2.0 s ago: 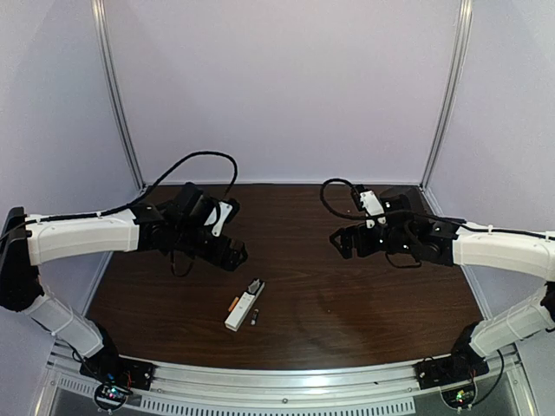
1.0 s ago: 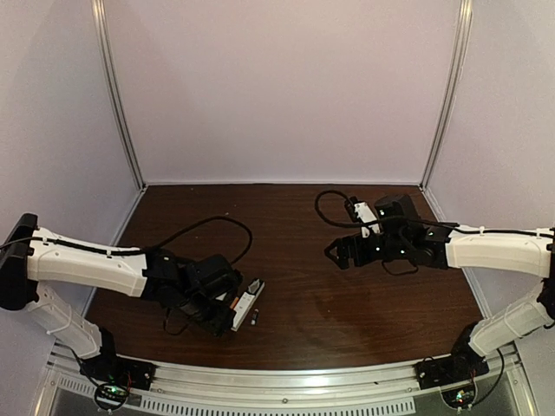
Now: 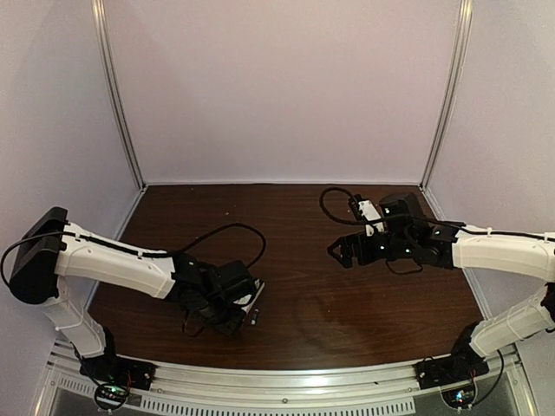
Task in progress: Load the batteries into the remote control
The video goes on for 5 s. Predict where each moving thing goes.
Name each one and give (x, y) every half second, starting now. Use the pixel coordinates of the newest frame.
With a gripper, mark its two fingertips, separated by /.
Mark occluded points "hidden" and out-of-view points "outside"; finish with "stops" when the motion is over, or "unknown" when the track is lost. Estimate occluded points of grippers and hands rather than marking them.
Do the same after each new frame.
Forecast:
white remote control: (245, 305) (250, 304) (265, 271) (281, 249) (300, 258) (309, 263) (311, 265) (306, 262) (310, 256) (310, 251) (316, 247)
robot's left gripper: (227, 320)/(239, 327) (230, 318)/(240, 324) (237, 293)/(248, 298) (251, 265)/(258, 272) (271, 278)/(273, 286) (279, 285)/(280, 292) (281, 286)/(282, 293) (268, 246)/(283, 272) (279, 249)/(298, 276) (284, 255)/(302, 287) (283, 247)/(301, 275)
robot's right gripper: (329, 250)/(356, 242) (330, 250)/(357, 242) (331, 249)/(357, 242) (329, 239)/(346, 227) (326, 236)/(326, 227) (318, 242)/(317, 238) (318, 244)/(316, 242) (314, 240)/(316, 241) (317, 236)/(322, 240) (317, 231)/(320, 233) (317, 229)/(320, 231)

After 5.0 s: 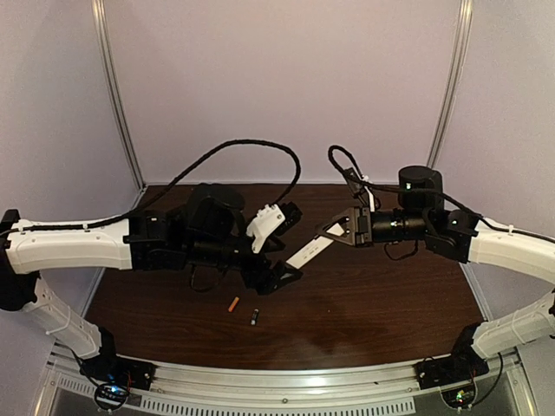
white remote control: (316, 247) (315, 247) (315, 246) (292, 259) (286, 275) (284, 289) (286, 302) (287, 308) (288, 312) (291, 308) (312, 263)
white battery cover: hidden hidden (317, 249) (293, 261) (286, 276) (284, 289) (286, 303) (287, 309) (287, 312) (290, 308) (309, 261)
robot's left gripper: (283, 247)/(301, 275) (288, 253)/(303, 275) (295, 266)/(300, 275) (281, 283)/(281, 291) (274, 303)/(271, 307) (270, 319)/(264, 319) (271, 332)/(265, 332) (272, 342)/(265, 341) (272, 346)/(264, 346) (275, 328)/(256, 327) (253, 241)/(252, 240)
robot's right gripper: (317, 229)/(320, 231) (314, 227)/(318, 232) (317, 220)/(323, 230) (344, 221)/(350, 219) (353, 263)/(357, 242) (337, 301)/(335, 272) (322, 313)/(317, 279) (315, 329)/(306, 294) (313, 322)/(308, 298) (313, 318)/(309, 302) (331, 270)/(336, 256)

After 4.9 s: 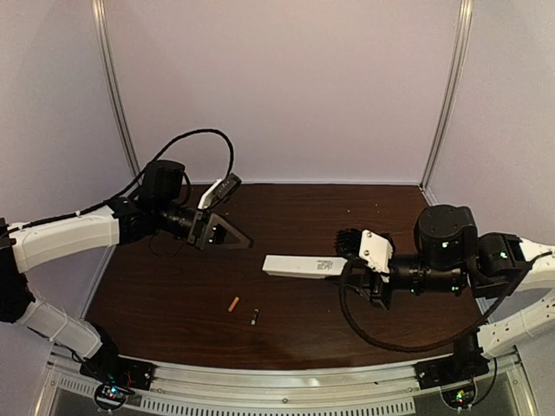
white remote control: (309, 268) (331, 232) (324, 238) (325, 240) (329, 242) (326, 240) (329, 242) stops
white battery cover: (306, 265) (329, 230) (324, 235) (324, 237) (328, 240) (326, 238) (328, 239) (330, 239) (329, 239) stops
robot's left gripper: (253, 245)/(249, 245) (274, 238)/(277, 232) (294, 236)/(294, 231) (296, 232)/(294, 228) (297, 237)/(292, 230) (298, 233)/(297, 228) (295, 238)/(293, 234) (294, 233)/(295, 228) (291, 230)/(292, 229) (290, 230)/(290, 230) (287, 226)/(287, 226)
robot's right gripper: (327, 277)/(331, 262) (346, 248)/(353, 236) (338, 253)/(345, 241) (341, 254)/(347, 241) (347, 258)/(352, 244) (344, 254)/(350, 241) (346, 261)/(352, 247) (350, 256)/(356, 242) (348, 259)/(354, 246) stops

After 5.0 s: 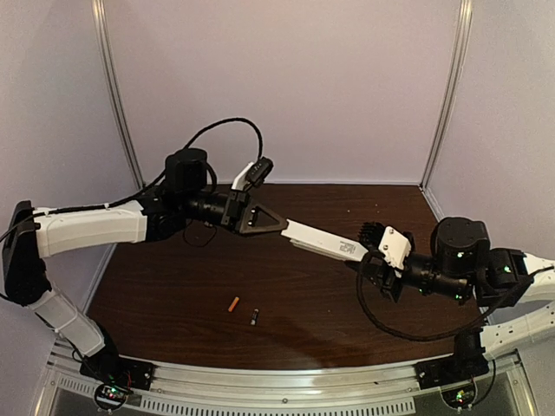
white remote control: (330, 244) (339, 240) (327, 261) (322, 268) (321, 271) (310, 280) (305, 285) (304, 286) (299, 267) (284, 226) (284, 216)
white battery cover: (324, 240) (293, 206) (264, 236) (256, 256) (255, 262) (255, 263) (255, 263) (255, 263) hidden (255, 263) (255, 263)
robot's left gripper: (286, 226)/(286, 226) (254, 199)/(254, 199) (233, 222)/(233, 222) (233, 255)/(233, 254) (220, 259)/(230, 250) (223, 206)/(225, 224) (249, 254)/(243, 289) (281, 282)/(277, 309) (277, 265)/(279, 280) (268, 229)/(276, 239) (269, 229)/(279, 237)
robot's right gripper: (347, 261)/(353, 248) (355, 254)/(361, 242) (346, 273)/(351, 259) (341, 280)/(345, 266) (340, 282)/(343, 268) (330, 291)/(332, 276) (326, 294)/(327, 279) (325, 295)/(326, 280) (328, 289)/(340, 240) (333, 223)/(361, 210) (312, 205)/(334, 212)

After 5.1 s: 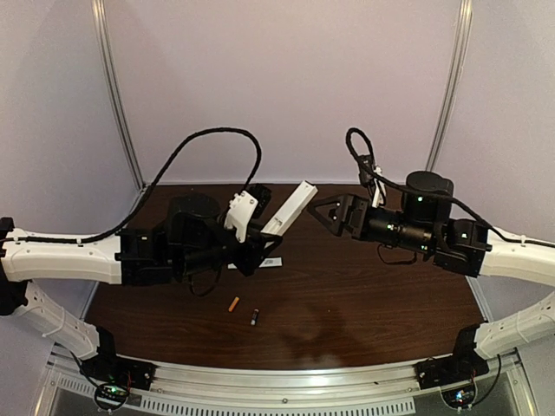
white remote control: (284, 217) (291, 221) (293, 225) (310, 232) (314, 249) (319, 263) (326, 269) (330, 270) (335, 267) stops
orange battery: (233, 304) (233, 304) (233, 304) (233, 304) (233, 304) (233, 304) (233, 304) hidden (235, 303) (244, 294) hidden
robot's left gripper: (270, 231)/(280, 238) (275, 235)/(285, 243) (278, 239)/(288, 247) (259, 222)/(291, 246) (216, 246)/(245, 260) (220, 291)/(238, 301) (227, 298)/(240, 306) (227, 302)/(237, 309) (236, 304)/(239, 306) (247, 292)/(249, 296) (240, 283)/(246, 298)
robot's right gripper: (309, 205)/(330, 213) (302, 192)/(314, 207) (303, 200)/(309, 210) (319, 210)/(322, 215) (322, 222)/(324, 225) (321, 240)/(324, 241) (328, 246)/(331, 248) (333, 249)/(336, 251) (339, 244)/(341, 246) stops

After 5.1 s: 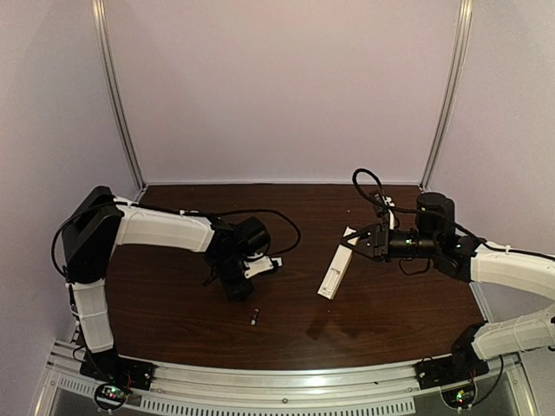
white remote control: (338, 263) (338, 263) (339, 263) (339, 263) (340, 262) (340, 261) (341, 260) (343, 259) (346, 258) (349, 256) (352, 255)
orange battery: hidden (245, 288) (245, 288) (245, 288) (244, 283) (243, 275) (242, 268) stops
robot's left gripper: (236, 284)/(243, 299) (224, 277)/(232, 291) (221, 276)/(230, 290) (226, 287)/(234, 302) (229, 278)/(238, 291) (229, 263)/(238, 275) (219, 253)/(228, 265) (210, 239)/(224, 243) (217, 254)/(231, 249) (222, 262)/(235, 256) (231, 264)/(241, 258)
robot's right gripper: (342, 241)/(344, 243) (342, 241)/(344, 243) (343, 240)/(345, 242) (343, 240)/(345, 242) (344, 239)/(346, 241) (344, 239)/(346, 241) (345, 238)/(347, 240) (346, 238)/(349, 240) (349, 237)/(351, 239) (355, 234)/(357, 236) (356, 234)/(358, 236)

